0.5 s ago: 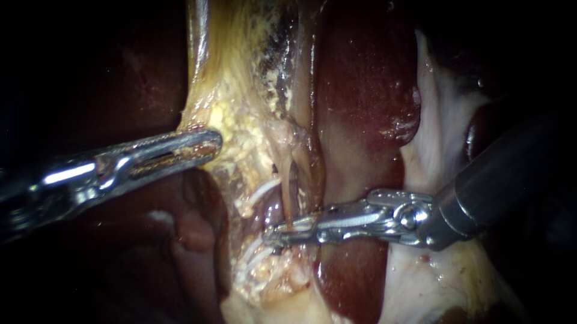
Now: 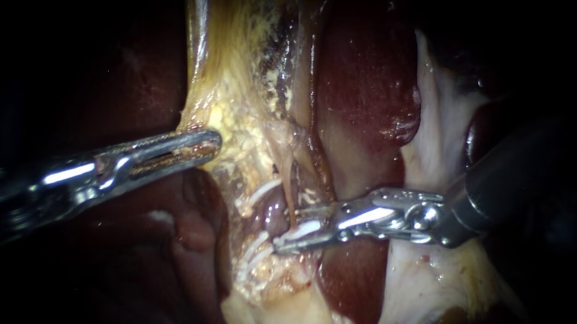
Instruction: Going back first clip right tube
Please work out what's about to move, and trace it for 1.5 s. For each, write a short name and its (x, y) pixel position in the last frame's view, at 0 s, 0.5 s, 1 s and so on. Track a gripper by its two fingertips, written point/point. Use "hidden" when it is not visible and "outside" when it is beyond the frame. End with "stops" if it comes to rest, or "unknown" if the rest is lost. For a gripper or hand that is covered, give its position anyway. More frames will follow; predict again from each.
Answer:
left gripper: (219, 137)/(217, 148) (219, 137)/(217, 148) (218, 137)/(216, 148) (237, 135)/(236, 146)
right gripper: (291, 217)/(275, 248) (308, 198)/(307, 252) (338, 174)/(339, 232) (346, 164)/(347, 225)

